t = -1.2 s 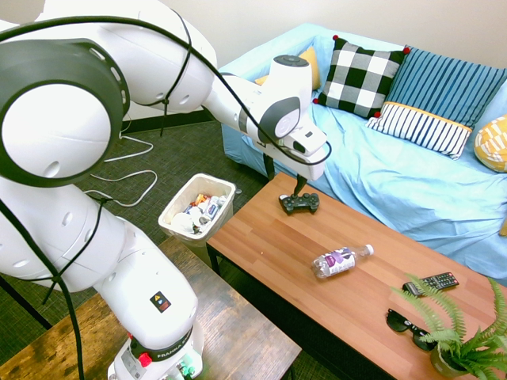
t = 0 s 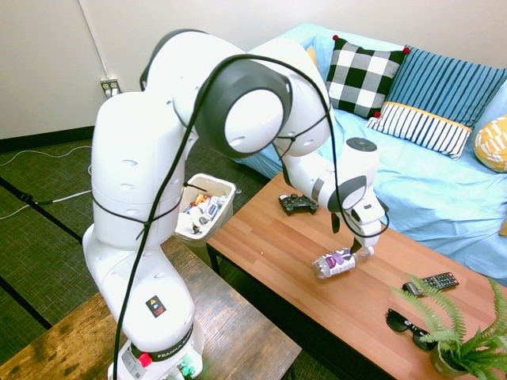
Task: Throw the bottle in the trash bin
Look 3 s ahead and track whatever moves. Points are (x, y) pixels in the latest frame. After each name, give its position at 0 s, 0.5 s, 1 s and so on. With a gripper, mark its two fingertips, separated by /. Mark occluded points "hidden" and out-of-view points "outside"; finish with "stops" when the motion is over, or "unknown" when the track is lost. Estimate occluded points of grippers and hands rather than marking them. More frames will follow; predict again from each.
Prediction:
clear plastic bottle with purple label: (341, 261) (341, 261) (341, 261) (343, 259) (325, 226) (278, 191) (221, 182)
robot gripper: (335, 233)/(353, 253) (335, 245)/(350, 265) (335, 253)/(348, 273) (339, 251)/(350, 269) (323, 215)/(334, 231) (278, 180)/(290, 193) (218, 173)/(231, 184)

